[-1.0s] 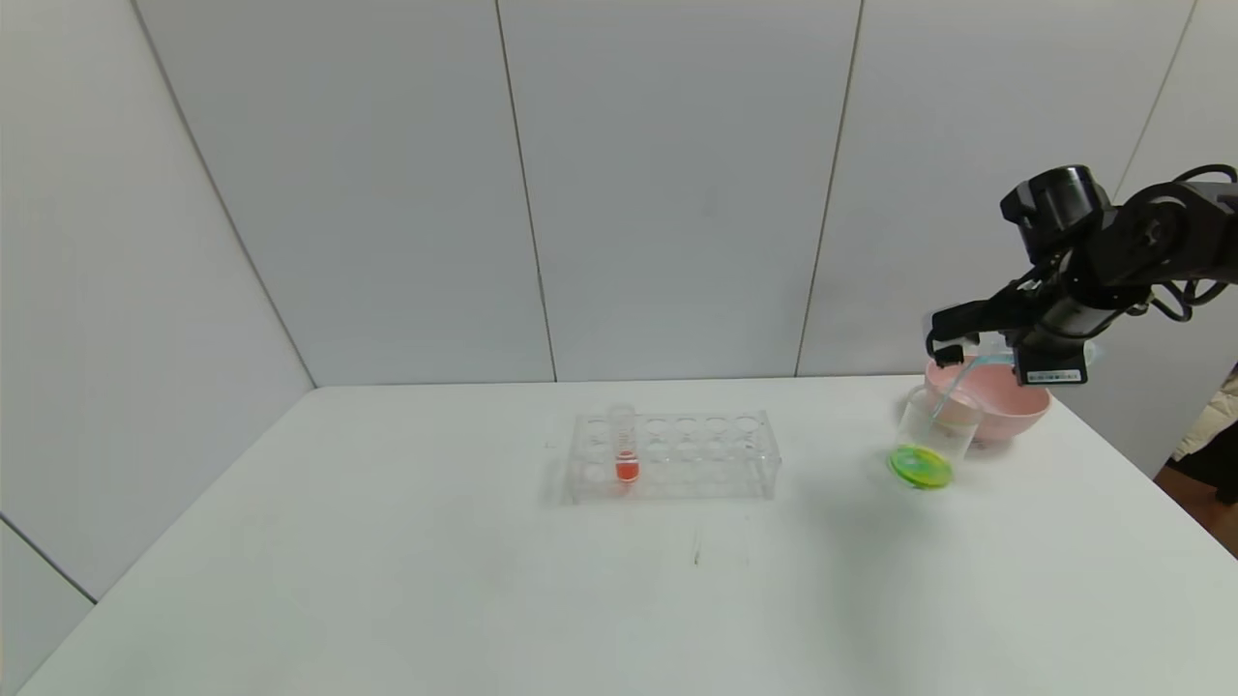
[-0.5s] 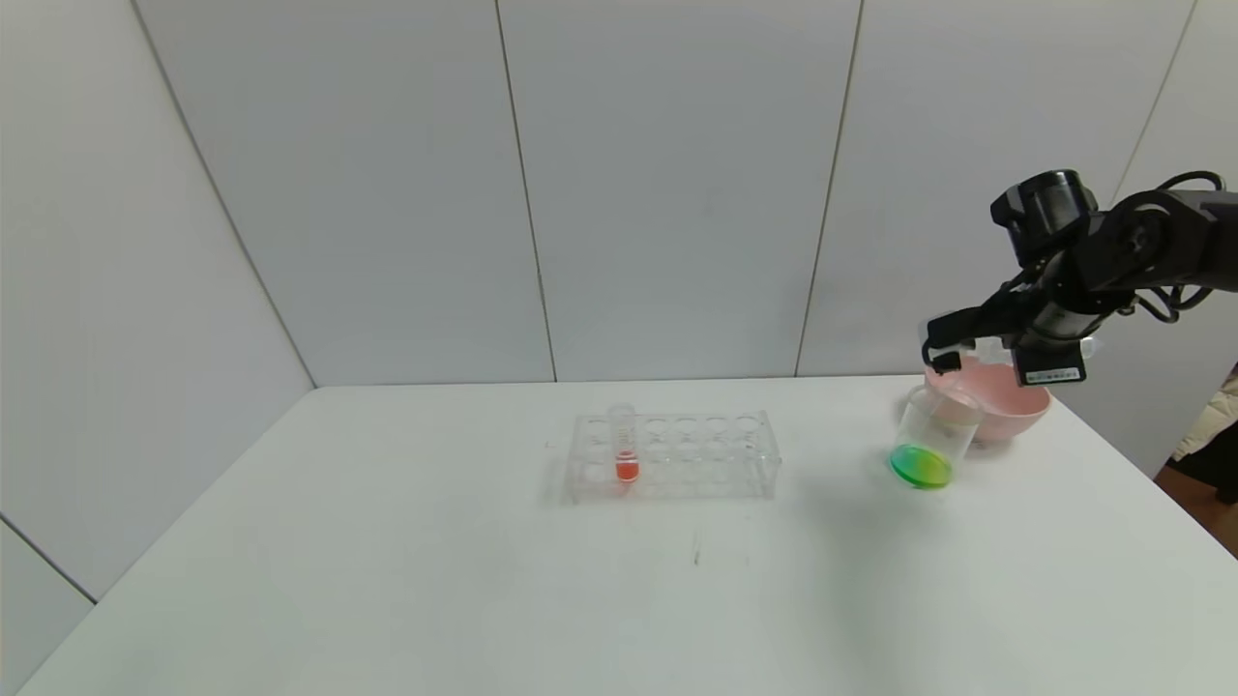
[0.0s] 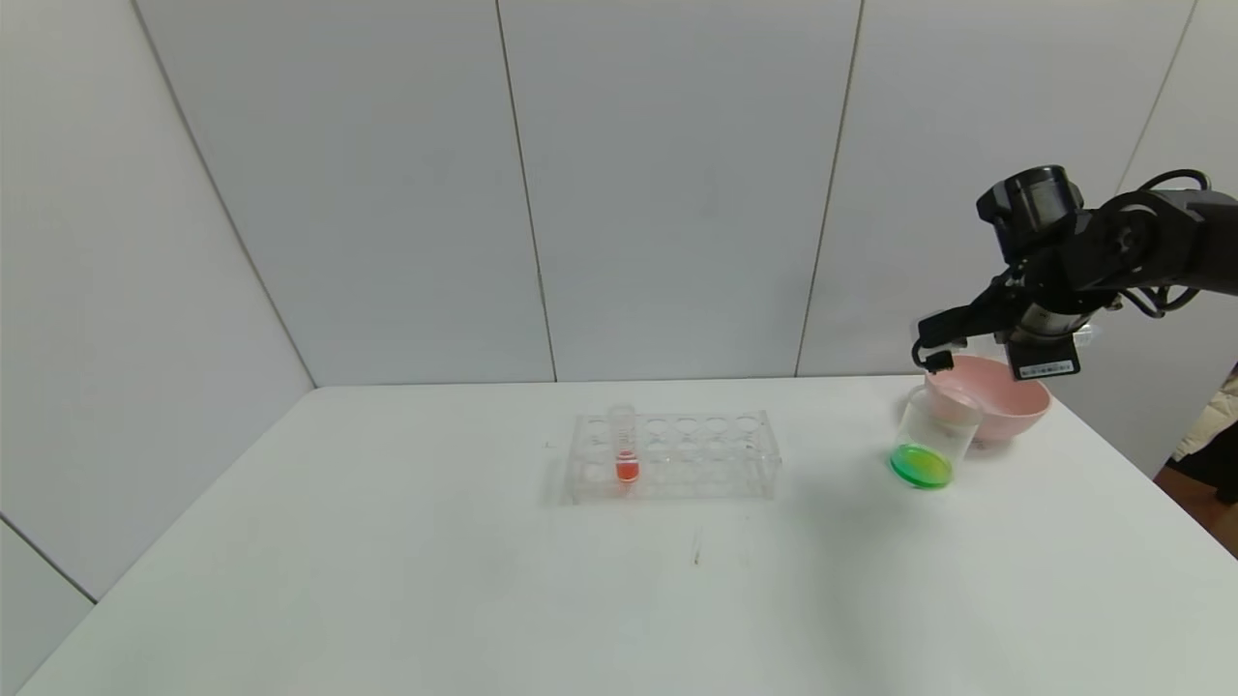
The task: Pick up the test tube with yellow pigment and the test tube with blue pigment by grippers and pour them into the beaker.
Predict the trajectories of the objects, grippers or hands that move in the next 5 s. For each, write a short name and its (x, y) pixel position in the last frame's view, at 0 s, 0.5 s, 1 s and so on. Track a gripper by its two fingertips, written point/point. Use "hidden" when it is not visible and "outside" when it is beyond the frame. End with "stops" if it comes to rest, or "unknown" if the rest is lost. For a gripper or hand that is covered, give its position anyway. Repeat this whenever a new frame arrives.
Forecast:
clear test tube with blue pigment: (1021, 338) (967, 306) (973, 249) (972, 288) (970, 326) (970, 363) (976, 387) stops
robot's right gripper: (1021, 362)/(1015, 341) (978, 341)/(980, 320) (949, 251)/(967, 243) (957, 283)/(975, 280) (962, 325)/(980, 323) (954, 334)/(972, 332) (942, 338)/(978, 334) (921, 316)/(973, 310) (899, 287)/(960, 285) (965, 249)/(1044, 248) outside/(982, 33)

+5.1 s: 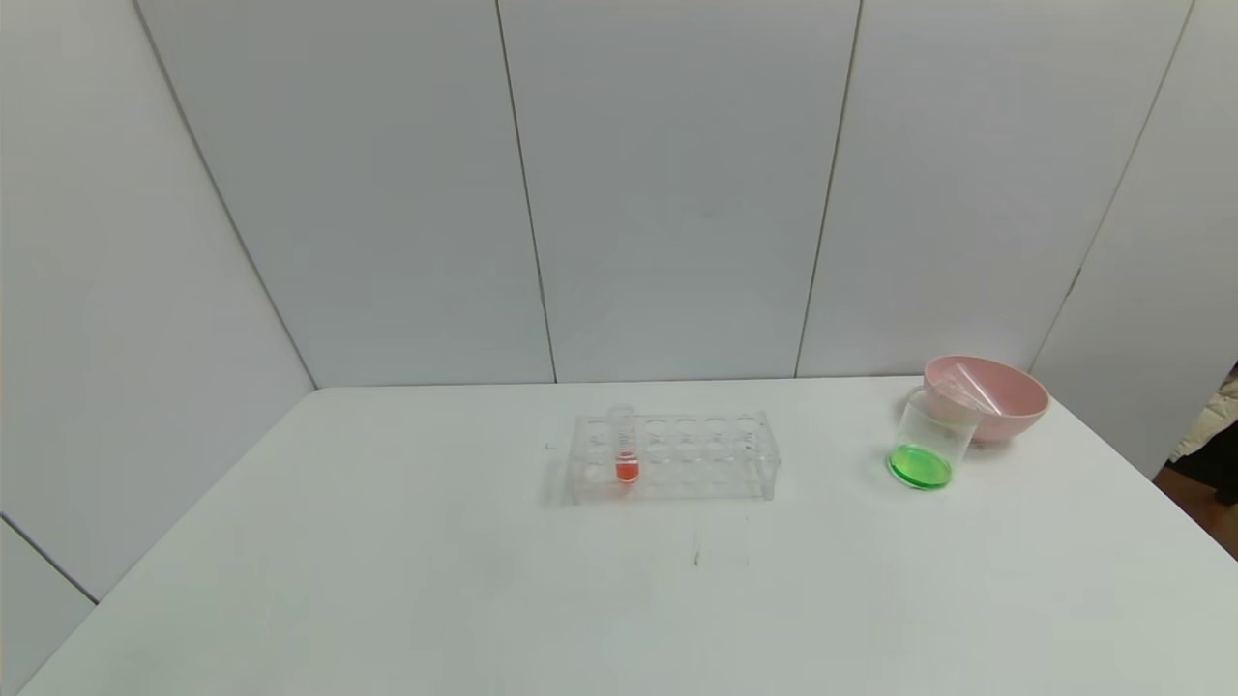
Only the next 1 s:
robot's right gripper: (997, 48)/outside outside outside

